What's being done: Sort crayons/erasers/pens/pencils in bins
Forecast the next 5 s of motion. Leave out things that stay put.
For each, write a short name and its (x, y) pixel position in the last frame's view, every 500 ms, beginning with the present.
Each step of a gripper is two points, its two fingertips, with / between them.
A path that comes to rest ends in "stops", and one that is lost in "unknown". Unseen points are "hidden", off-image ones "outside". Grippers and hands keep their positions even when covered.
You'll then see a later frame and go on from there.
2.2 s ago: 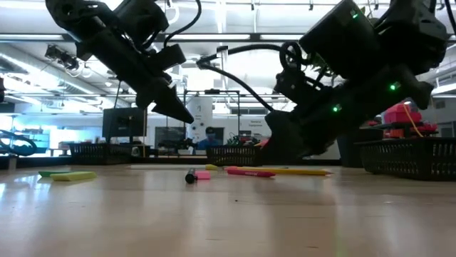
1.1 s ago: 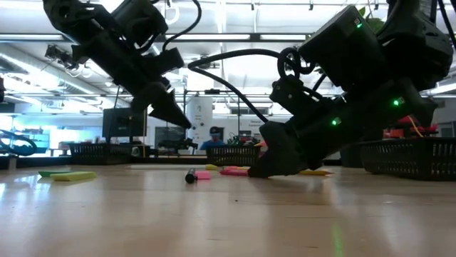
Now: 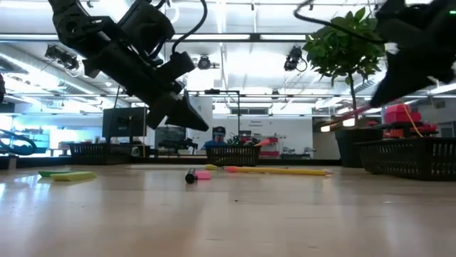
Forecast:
pink marker pen: (346, 117) (418, 129) hidden hidden hidden hidden hidden hidden hidden hidden hidden
yellow pencil with pink eraser: (278, 171) (278, 171) (278, 171) (278, 171) (278, 171) (278, 171) (278, 171) (278, 171) (275, 162) (263, 123) (254, 125)
robot's left gripper: (207, 128)/(207, 129) (207, 128)/(207, 128) (205, 131)/(205, 131) (207, 129)/(207, 129) (203, 133)/(203, 133) (202, 134)/(202, 135) (200, 137)/(200, 137) (195, 143)/(194, 143) (193, 144)/(193, 144) stops
robot's right gripper: (374, 106)/(375, 106) (427, 126)/(428, 126) (421, 122)/(429, 122) (327, 80)/(332, 80) (304, 120)/(305, 120) (303, 137)/(303, 136) (274, 169)/(274, 165) (271, 174)/(272, 172) (270, 172)/(270, 171) (264, 120)/(264, 120) (250, 125)/(250, 125)

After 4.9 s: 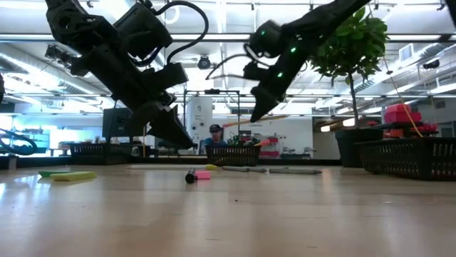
yellow pencil with pink eraser: (256, 120) (247, 143) (254, 146) stops
white pencil with yellow eraser: (172, 167) (172, 167) (172, 167) (172, 167) (172, 167) (173, 167) (177, 167) (179, 167) (184, 157) (233, 130) hidden
robot's left gripper: (191, 146)/(191, 146) (191, 146)/(191, 146) (190, 147)/(190, 147) (171, 151)/(171, 152) (149, 141)/(149, 141) (150, 101)/(150, 101) (150, 100)/(150, 100) (150, 102)/(149, 102) (149, 102)/(149, 102) (151, 101)/(151, 101) (156, 99)/(156, 99)
robot's right gripper: (252, 121)/(252, 121) (244, 141)/(245, 141) (244, 141)/(245, 140) (237, 135)/(240, 134) (218, 131)/(217, 133) (210, 135)/(210, 135) (205, 153)/(206, 152) (205, 168)/(206, 167) (209, 165)/(209, 164) (257, 116)/(258, 116) (271, 128)/(271, 128)

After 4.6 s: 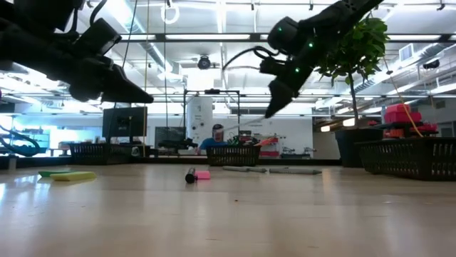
robot's left gripper: (153, 100)/(153, 100) (156, 99)/(156, 99) (155, 101)/(155, 101) (153, 105)/(153, 105) (139, 129)/(139, 129) (145, 119)/(145, 119) (145, 115)/(145, 115) (151, 112)/(151, 112) (153, 109)/(153, 109) (154, 104)/(154, 103) (153, 98)/(153, 98)
robot's right gripper: (266, 117)/(266, 117) (270, 127)/(270, 127) (263, 125)/(265, 125) (253, 127)/(257, 127) (251, 125)/(256, 126) (252, 124)/(257, 125) (252, 156)/(257, 154) (254, 171)/(259, 169) (252, 154)/(258, 153) (256, 144)/(261, 144) (249, 158)/(256, 158)

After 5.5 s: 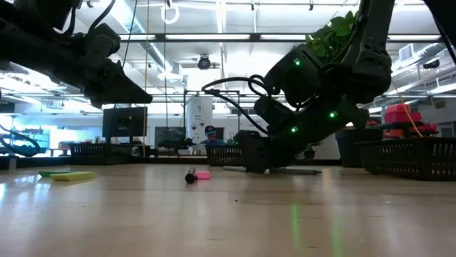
gray marker pen: (256, 171) (265, 149) (319, 113) (368, 122) (394, 131) hidden hidden hidden hidden hidden hidden
gray marker pen: (296, 171) (305, 172) stops
gray marker pen: (236, 169) (225, 170) (218, 170) stops
robot's left gripper: (151, 100)/(152, 100) (147, 104)/(147, 104) (144, 103)/(144, 102) (143, 104)/(143, 104) (135, 133)/(135, 133) (132, 104)/(131, 104) (135, 91)/(134, 90) (130, 84)/(130, 84) (130, 82)/(129, 80) (126, 78)/(125, 76) (120, 75)/(119, 74)
robot's right gripper: (250, 178)/(255, 177) (256, 167)/(257, 166) (314, 111)/(315, 111) (374, 119)/(375, 119) (407, 125)/(408, 125) (407, 130)/(414, 129) (329, 90)/(334, 91) (285, 150)/(288, 147) (293, 173)/(296, 168) (300, 181)/(305, 180) (294, 175)/(295, 175)

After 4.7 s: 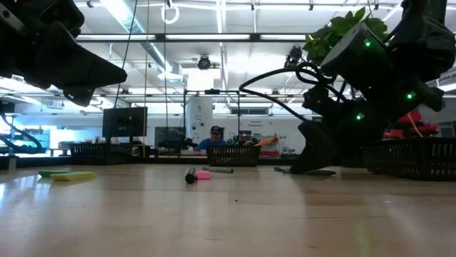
gray marker pen: (309, 172) (308, 172) (335, 131) (388, 120) (405, 133) hidden hidden hidden hidden hidden hidden
gray marker pen: (283, 170) (283, 170) (283, 170) (283, 170) (283, 170) (283, 170) (283, 170) (283, 170) (283, 170) (285, 169) (327, 116)
robot's left gripper: (125, 77)/(124, 75) (120, 75)/(119, 74) (113, 76)/(112, 74) (108, 74)/(107, 72) (110, 73)/(108, 71) (108, 76)/(106, 74) (108, 97)/(106, 96) (94, 95)/(92, 94) (94, 97)/(92, 96) (94, 103)/(92, 102) (93, 108)/(91, 107)
robot's right gripper: (294, 177)/(298, 175) (294, 174)/(295, 174) (311, 117)/(312, 118) (385, 116)/(385, 116) (400, 134)/(402, 134) (384, 126)/(391, 127) (312, 112)/(319, 115) (279, 157)/(287, 157) (276, 175)/(285, 175) (280, 172)/(281, 172) (313, 106)/(314, 107)

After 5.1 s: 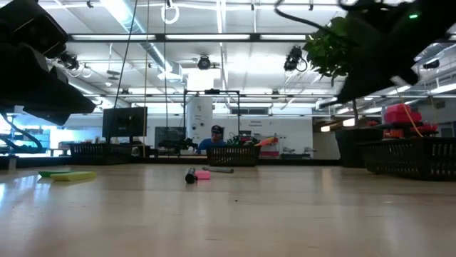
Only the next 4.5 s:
gray marker pen: (338, 102) (388, 116) (408, 135) hidden hidden hidden hidden hidden hidden hidden
robot's left gripper: (93, 108)/(91, 107) (89, 109)/(87, 107) (89, 109)/(87, 107) (81, 110)/(78, 108) (82, 107)/(79, 105) (82, 107)/(79, 104) (75, 107)/(72, 105) (75, 111)/(72, 109) (78, 110)/(76, 108) (81, 108)/(79, 106)
robot's right gripper: (338, 101)/(339, 102) (393, 112)/(395, 112) (415, 130)/(417, 130) (388, 120)/(398, 122) (275, 90)/(283, 96) (228, 100)/(236, 104) (211, 161)/(220, 158) (214, 182)/(223, 179) (213, 182)/(215, 181) (217, 165)/(219, 164)

